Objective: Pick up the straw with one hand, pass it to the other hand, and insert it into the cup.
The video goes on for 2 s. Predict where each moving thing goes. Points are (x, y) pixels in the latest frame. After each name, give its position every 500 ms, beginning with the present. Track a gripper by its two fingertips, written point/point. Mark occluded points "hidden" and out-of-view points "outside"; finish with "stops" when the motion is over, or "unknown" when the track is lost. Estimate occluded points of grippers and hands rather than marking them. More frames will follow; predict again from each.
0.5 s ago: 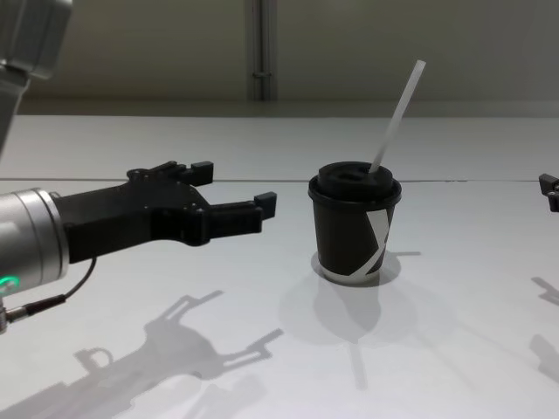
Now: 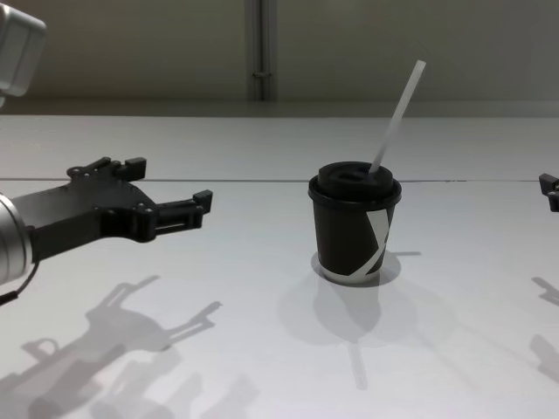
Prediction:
left gripper: (144, 168)/(210, 201) (75, 156)/(147, 190) (59, 152)/(132, 187) (49, 150)/(123, 185) (50, 150)/(124, 185)

